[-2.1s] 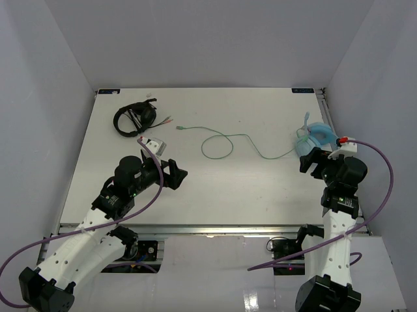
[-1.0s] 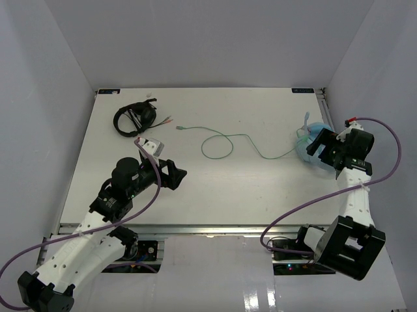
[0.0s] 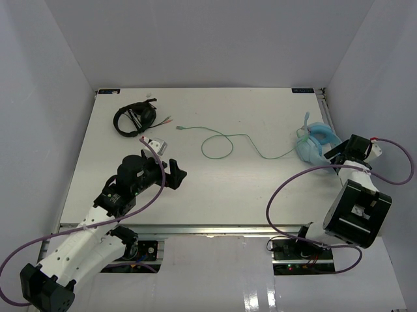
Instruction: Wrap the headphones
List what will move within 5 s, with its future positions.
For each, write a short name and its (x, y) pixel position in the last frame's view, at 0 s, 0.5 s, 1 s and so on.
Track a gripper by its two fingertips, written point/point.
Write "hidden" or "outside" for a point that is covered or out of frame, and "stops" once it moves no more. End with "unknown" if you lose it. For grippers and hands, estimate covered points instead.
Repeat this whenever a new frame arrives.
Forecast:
light blue headphones: (318, 146) (318, 147) (301, 149) (268, 154) (263, 154) (262, 153) (262, 153) (263, 159) (262, 152) (262, 146) (261, 151)
green headphone cable: (236, 143) (236, 143) (231, 148) (218, 157) (216, 157) (216, 157) (216, 157) (217, 161) (216, 160) (214, 159) (215, 167)
robot's left gripper: (168, 164)/(186, 172) (168, 164)/(186, 172) (167, 164)/(185, 172) (167, 163)/(185, 171) (167, 163)/(185, 171) (167, 163)/(185, 171) (167, 163)/(185, 172) (172, 164)/(189, 172) (192, 178)/(205, 189) (226, 198)/(239, 218) (205, 182)/(219, 205)
robot's right gripper: (331, 159)/(344, 175) (329, 163)/(336, 171) (320, 161)/(324, 165) (287, 163)/(292, 165) (275, 155)/(291, 155) (275, 154)/(288, 151) (279, 153)/(286, 151) (281, 153)/(283, 152) (285, 146)/(287, 145) (285, 144)/(287, 145) (278, 141)/(279, 141)

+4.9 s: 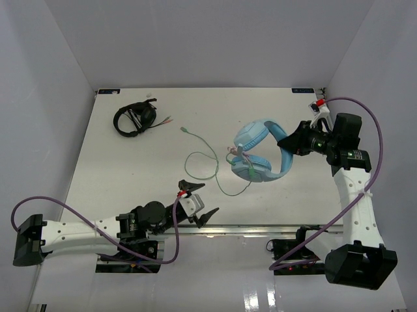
light blue headphones: (261, 151) (263, 152) (263, 155) (263, 157) (263, 157) (263, 160) (263, 160) (263, 162) (259, 173) (256, 192) (255, 196)
green headphone cable: (214, 166) (216, 174) (216, 175) (215, 174) (216, 175) (218, 180) (218, 182) (217, 186) (215, 192) (213, 195) (214, 197)
robot's left gripper: (206, 185)/(219, 207) (212, 178)/(222, 202) (220, 172)/(226, 195) (217, 176)/(217, 179) (224, 184)/(225, 185) (229, 184)/(230, 195) (221, 186)/(224, 201) (217, 185)/(217, 185) (220, 189)/(220, 189) (226, 179)/(226, 179) (225, 183)/(225, 183)
robot's right gripper: (278, 142)/(280, 142) (276, 141)/(278, 141) (275, 144)/(276, 144) (274, 145)/(275, 145) (273, 145)/(274, 145) (272, 147)/(273, 146) (272, 147)/(273, 146) (272, 147)/(273, 146) (266, 153)/(267, 152) (263, 167)/(264, 165) (262, 169)/(263, 167)

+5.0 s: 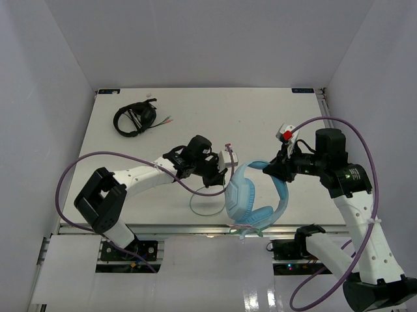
light blue headphones: (255, 196) (261, 200) (261, 186) (259, 163) (256, 154) (253, 150) (250, 136) (249, 135) (247, 137) (245, 143) (243, 147)
green headphone cable: (214, 197) (216, 193) (220, 183) (223, 173) (227, 172) (233, 167) (233, 163) (233, 161) (231, 161) (227, 164) (226, 171)
robot's left gripper: (225, 183)/(225, 183) (220, 177)/(220, 177) (225, 161)/(225, 161) (227, 152)/(227, 152) (236, 152)/(236, 152) (250, 146)/(250, 146) (248, 154)/(255, 154) (246, 159)/(257, 162) (244, 153)/(258, 156) (233, 144)/(245, 149) (190, 160)/(198, 165)
robot's right gripper: (262, 169)/(263, 167) (268, 170)/(269, 167) (275, 163)/(277, 161) (286, 142)/(288, 140) (286, 135)/(288, 134) (281, 139)/(284, 139) (275, 131)/(278, 131) (276, 129)/(278, 129) (272, 131)/(275, 131) (268, 135)/(270, 135) (260, 137)/(262, 136)

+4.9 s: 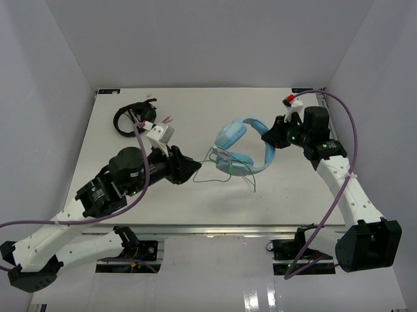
light blue headphones: (243, 147) (243, 151) (242, 153) (242, 165) (240, 172) (240, 169) (240, 165) (239, 161) stops
green headphone cable: (225, 170) (227, 175) (227, 176) (220, 170) (222, 178) (218, 187) (216, 186) (216, 185) stops
robot's left gripper: (194, 159)/(202, 163) (195, 164)/(208, 173) (204, 168)/(207, 170) (207, 143)/(208, 143) (228, 137)/(230, 138) (233, 132)/(238, 136) (231, 128)/(241, 134) (174, 139)/(187, 138) (183, 186)/(190, 171) (197, 179)/(201, 162) (201, 167)/(201, 167)
robot's right gripper: (262, 137)/(263, 136) (257, 138)/(259, 137) (256, 138)/(258, 137) (255, 145)/(257, 144) (253, 151)/(255, 149) (259, 148)/(261, 147) (255, 152)/(257, 151) (259, 150)/(261, 149) (261, 147)/(263, 147) stops

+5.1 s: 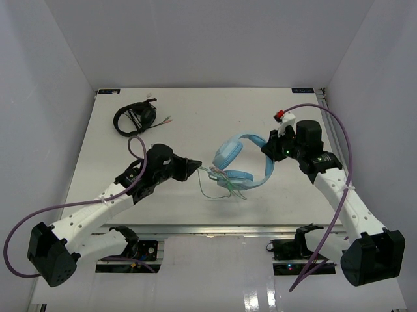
light blue headphones: (241, 162) (238, 169) (233, 170) (231, 156) (226, 143) (228, 141) (233, 137) (235, 132) (236, 129) stops
green headphone cable: (219, 183) (217, 176) (219, 175) (224, 169) (222, 161) (226, 159) (231, 155) (234, 147) (234, 143) (235, 140) (235, 140)
robot's left gripper: (200, 162)/(200, 162) (210, 141)/(210, 141) (221, 137)/(221, 137) (231, 126)/(231, 126) (236, 130)/(238, 129) (244, 132)/(247, 129) (257, 147)/(261, 145) (258, 160)/(266, 159) (244, 170)/(258, 176) (222, 194)/(237, 202) (234, 191)/(241, 176)
robot's right gripper: (261, 149)/(263, 148) (259, 152)/(261, 151) (254, 153)/(256, 151) (257, 142)/(259, 141) (253, 134)/(255, 133) (254, 134)/(256, 134) (259, 133)/(261, 133) (259, 133)/(261, 133) (260, 132)/(261, 133) (262, 131)/(264, 131) (262, 129)/(264, 130)

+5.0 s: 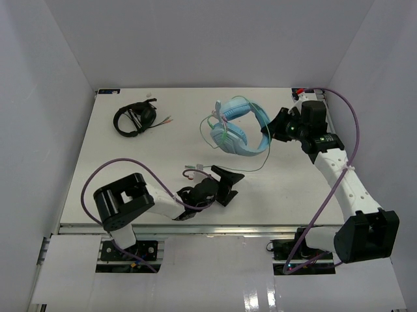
light blue headphones: (238, 127) (239, 129) (239, 131) (240, 133) (244, 132) (248, 135) (256, 147) (258, 158) (256, 158) (254, 154) (253, 151)
green headphone cable: (235, 140) (235, 140) (235, 142) (235, 143) (239, 143) (240, 146) (241, 153) (241, 166) (233, 169) stops
robot's left gripper: (236, 190)/(243, 175) (242, 182)/(245, 165) (241, 181)/(243, 166) (240, 176)/(241, 168) (236, 172)/(236, 172) (233, 171)/(233, 171) (220, 159)/(220, 159) (212, 139)/(212, 139) (208, 119)/(208, 119) (210, 121)/(210, 121) (214, 147)/(214, 147)
robot's right gripper: (262, 129)/(264, 130) (264, 128)/(266, 129) (263, 130)/(265, 130) (262, 131)/(264, 131) (266, 131)/(268, 131) (270, 131)/(271, 131) (268, 135)/(269, 135) (264, 145)/(264, 144) (268, 143)/(269, 142) (265, 145)/(266, 145) (264, 147)/(265, 147)

